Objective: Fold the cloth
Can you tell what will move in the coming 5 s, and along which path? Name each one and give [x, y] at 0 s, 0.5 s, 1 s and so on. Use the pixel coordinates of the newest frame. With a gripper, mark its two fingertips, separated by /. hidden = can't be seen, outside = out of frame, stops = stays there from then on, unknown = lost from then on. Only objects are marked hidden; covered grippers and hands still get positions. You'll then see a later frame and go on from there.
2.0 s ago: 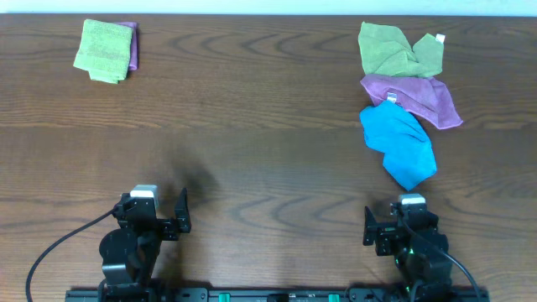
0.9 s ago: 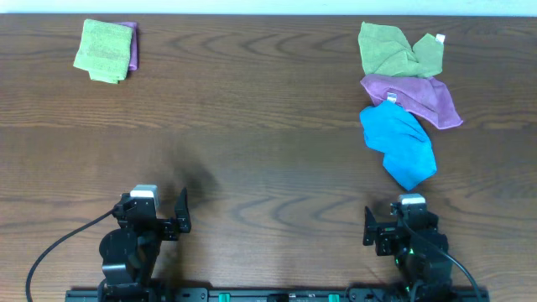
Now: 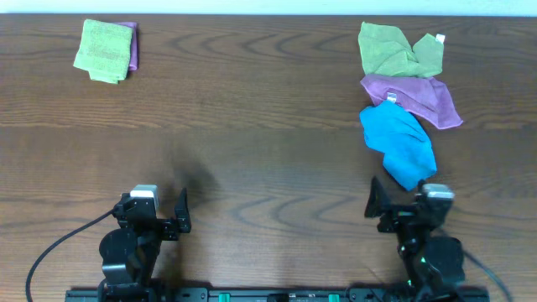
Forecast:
blue cloth: [400, 143] [400, 143] [400, 143] [400, 143] [394, 144] [364, 147] [334, 150] [301, 143] [258, 100] [237, 122] [237, 122]
crumpled purple cloth: [416, 98] [416, 98] [416, 98] [416, 98] [415, 98] [410, 99] [404, 100] [400, 101] stops
robot's right gripper: [374, 180]/[417, 182] [435, 151]/[463, 167] [407, 109]/[435, 135] [376, 117]/[399, 142] [390, 109]/[400, 121] [367, 59]/[367, 59] [319, 68]/[319, 68] [317, 120]/[317, 120] [266, 74]/[266, 74] [254, 150]/[282, 150] [262, 135]/[278, 130]

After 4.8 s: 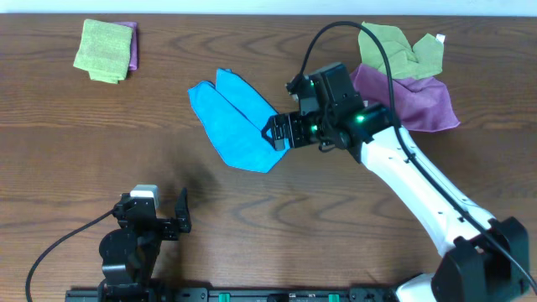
blue cloth: [237, 122] [237, 122] [237, 122] [237, 122] [237, 121] [256, 118] [268, 141] [265, 165] [265, 165] [274, 156] [292, 141]
robot's right gripper: [262, 136]/[296, 130] [276, 149]/[293, 143] [276, 153]/[296, 149] [269, 150]/[290, 145] [278, 143]/[278, 143] [273, 28]/[273, 28] [237, 177]/[248, 163] [250, 141]/[258, 132] [284, 140]/[284, 140] [291, 127]/[291, 127] [327, 111]/[327, 111]

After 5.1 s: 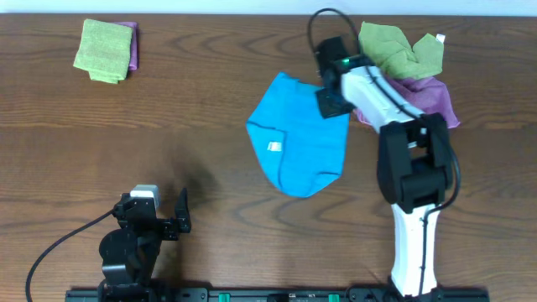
robot's left gripper: [143, 187]/[184, 190] [143, 187]/[184, 190] [143, 187]/[184, 190] [147, 182]/[187, 185] [159, 168]/[193, 174] [183, 153]/[216, 167] [236, 92]/[270, 106] [260, 100]/[262, 102] [269, 81]/[270, 81] [281, 76]/[282, 77] [282, 82]/[283, 82]
robot's right gripper: [338, 110]/[338, 110] [327, 118]/[358, 112] [342, 93]/[375, 87] [346, 87]/[346, 87] [330, 100]/[374, 85] [314, 147]/[355, 129] [361, 139]/[402, 129] [382, 176]/[382, 176] [378, 190]/[378, 190] [376, 187]/[376, 187] [376, 186]/[376, 186]

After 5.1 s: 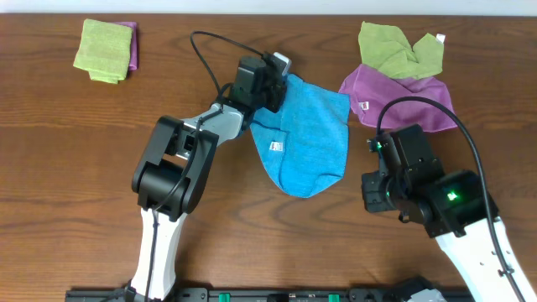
blue cloth: [301, 135] [301, 135] [290, 131] [262, 119] [248, 114] stops
robot's left gripper: [282, 82]/[283, 83] [281, 87]/[281, 87] [265, 88]/[265, 88] [216, 92]/[216, 92] [190, 90]/[190, 90] [203, 99]/[203, 99] [225, 128]/[226, 128] [239, 134]/[240, 134] [234, 148]/[235, 148] [238, 148]/[239, 148] [239, 148]/[240, 148]
robot's right gripper: [376, 186]/[376, 186] [375, 184]/[375, 184] [373, 179]/[373, 179] [370, 174]/[370, 174] [361, 159]/[361, 159] [317, 134]/[317, 134] [297, 131]/[297, 131] [289, 140]/[289, 140] [295, 157]/[295, 157] [294, 139]/[294, 139] [293, 132]/[293, 132]

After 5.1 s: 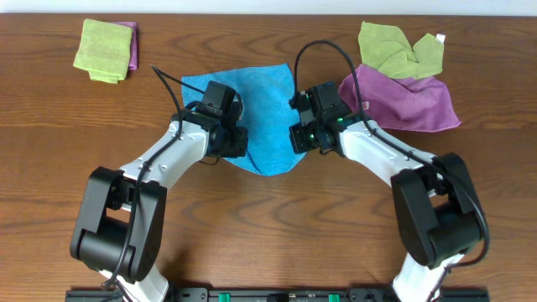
blue cloth: [248, 117] [248, 117] [248, 117] [248, 117] [248, 118] [246, 122] [245, 127] stops
robot's left gripper: [239, 148]/[240, 148] [239, 147]/[240, 147] [244, 132]/[245, 133] [237, 123]/[239, 123] [234, 137]/[236, 137] [231, 149]/[232, 149] [232, 155]/[233, 155] [225, 145]/[235, 146] [225, 141]/[235, 143] [224, 157]/[233, 158] [225, 162]/[233, 163]
robot's right gripper: [294, 137]/[294, 137] [302, 157]/[302, 157] [305, 162]/[305, 162] [305, 161]/[305, 161] [305, 161]/[305, 161] [305, 159]/[305, 159] [306, 159]/[306, 159] [282, 102]/[292, 98] [275, 108]/[284, 104] stops

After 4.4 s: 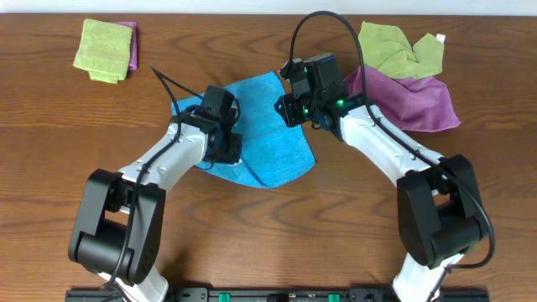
blue cloth: [244, 131] [244, 131] [244, 131] [244, 133] [242, 135] [240, 139] [238, 144] stops
robot's left gripper: [225, 153]/[234, 154] [226, 158]/[234, 159] [230, 160]/[232, 161] [230, 174]/[231, 174] [228, 189]/[229, 189] [211, 211]/[211, 211] [193, 221]/[215, 217] [191, 211]/[213, 204] [196, 225]/[215, 214] [202, 220]/[219, 210] [203, 218]/[219, 208]
robot's right gripper: [275, 108]/[284, 104] [276, 108]/[284, 105] [276, 108]/[283, 105] [278, 108]/[282, 106] [278, 107]/[282, 106] [277, 107]/[282, 105] [280, 116]/[285, 114] [308, 145]/[329, 143] [309, 170]/[327, 171] [304, 173]/[320, 175] [299, 179]/[313, 182]

